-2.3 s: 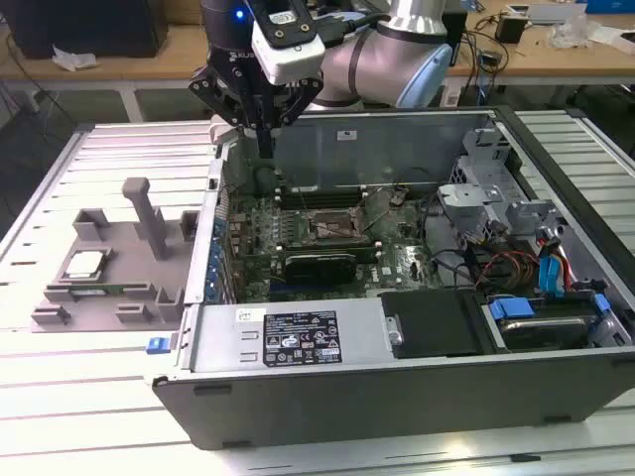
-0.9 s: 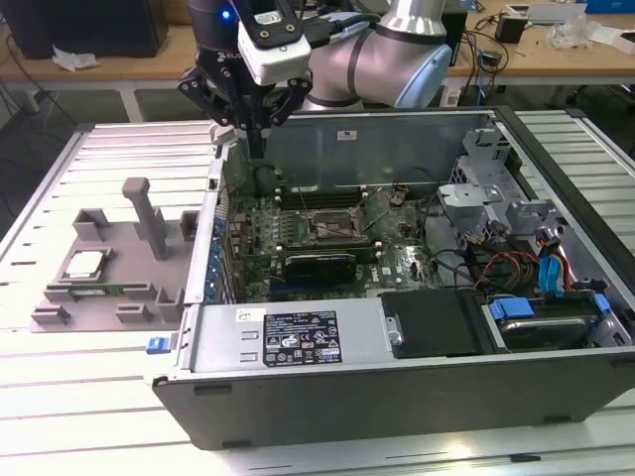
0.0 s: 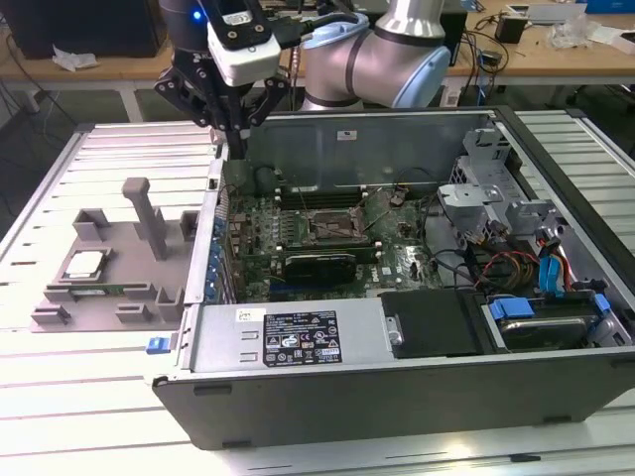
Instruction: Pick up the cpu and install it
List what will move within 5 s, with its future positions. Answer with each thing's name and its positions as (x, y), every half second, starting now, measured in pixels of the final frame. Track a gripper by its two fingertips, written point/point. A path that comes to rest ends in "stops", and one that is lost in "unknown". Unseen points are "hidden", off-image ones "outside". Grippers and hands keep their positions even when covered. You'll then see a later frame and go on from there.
gripper: (241, 155)/(241, 155) (228, 155)/(228, 155) (212, 156)/(211, 156) (201, 156)/(200, 156) (189, 156)/(189, 156) (174, 159)/(173, 159) (150, 165)/(150, 165) (128, 169)/(127, 169) (107, 173)/(106, 173) (88, 176)/(87, 176) (80, 180)/(80, 180)

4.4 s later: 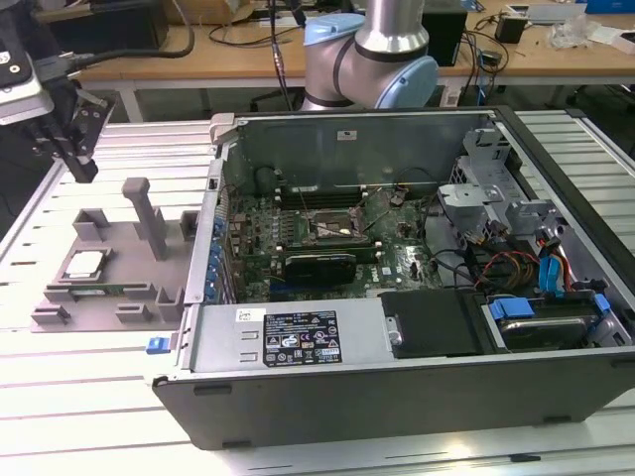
gripper: (91, 175)/(91, 175) (81, 180)/(80, 180) (75, 183)/(74, 183) (70, 187)/(69, 187) (67, 192)/(67, 192) (67, 192)/(67, 192) (67, 192)/(67, 192) (67, 191)/(67, 191) (67, 191)/(67, 191) (68, 194)/(68, 195) (68, 198)/(68, 198)

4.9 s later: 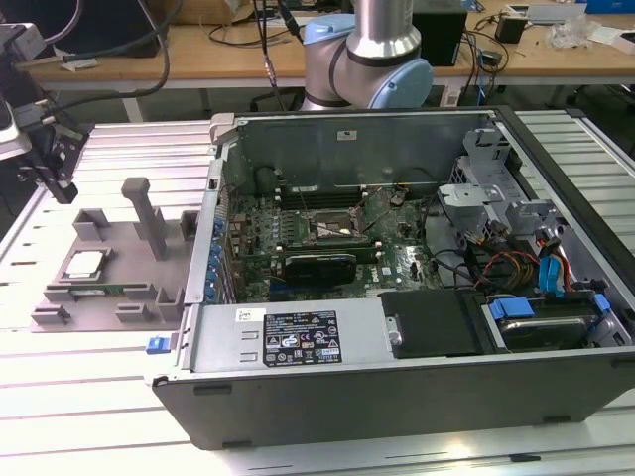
gripper: (68, 197)/(68, 197) (68, 203)/(68, 203) (69, 209)/(68, 209) (70, 216)/(69, 216) (70, 221)/(70, 221) (71, 228)/(71, 228) (74, 234)/(74, 234) (77, 244)/(77, 244) (78, 252)/(78, 252) (80, 257)/(80, 257) (83, 257)/(78, 257)

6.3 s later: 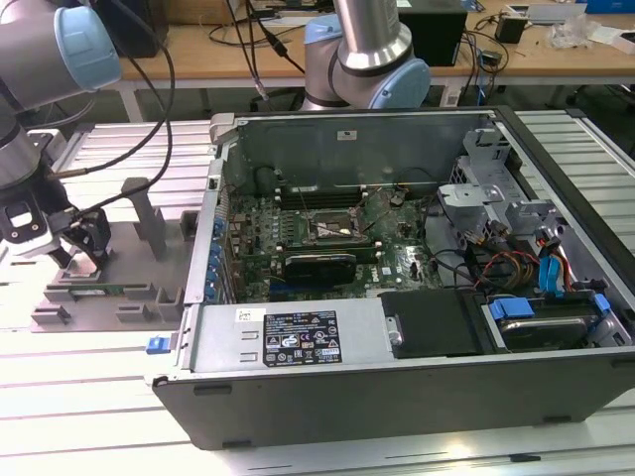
square silver CPU: (84, 263) (84, 263) (84, 263) (84, 263) (84, 263) (81, 259) (78, 255) (74, 250) (69, 246) (65, 241) (61, 236)
gripper: (100, 261)/(66, 261) (99, 261)/(65, 261) (101, 261)/(67, 261) (101, 262)/(67, 263) (101, 262)/(68, 263) (99, 261)/(70, 262) (94, 253)/(63, 254) (90, 248)/(59, 248) (88, 243)/(56, 244) (85, 238)/(53, 239) (81, 232)/(48, 233)

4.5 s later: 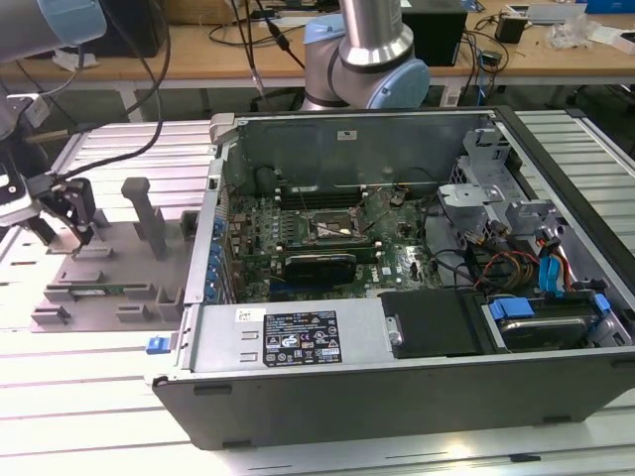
square silver CPU: (65, 241) (61, 236) (57, 230) (51, 223) (46, 216) (42, 211) (38, 206) (34, 201) (30, 197) (27, 194) (24, 189)
gripper: (85, 238)/(53, 239) (81, 232)/(48, 233) (77, 226)/(44, 227) (73, 219)/(39, 220) (68, 213)/(34, 214) (65, 207)/(30, 208) (61, 202)/(25, 203) (57, 197)/(22, 198) (55, 194)/(18, 195) (52, 191)/(15, 192) (48, 185)/(10, 186)

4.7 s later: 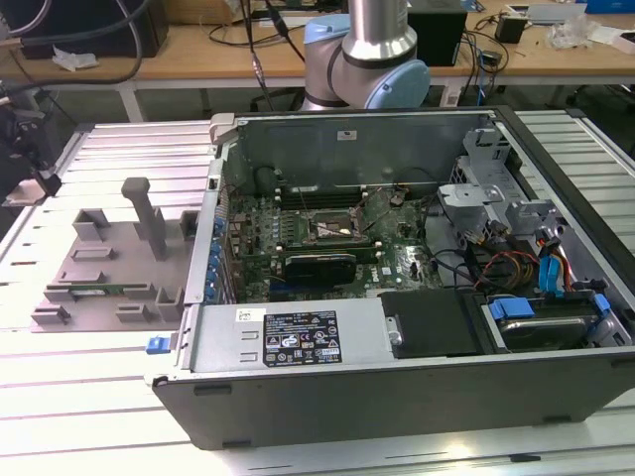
square silver CPU: (26, 192) (22, 187) (16, 180) (8, 166) (1, 154) hidden hidden hidden hidden hidden hidden
gripper: (50, 188)/(13, 189) (46, 184)/(9, 185) (41, 176)/(3, 177) (33, 163)/outside (22, 145)/outside (10, 126)/outside (3, 114)/outside outside (8, 105)/outside (27, 104)/outside (40, 104)/outside

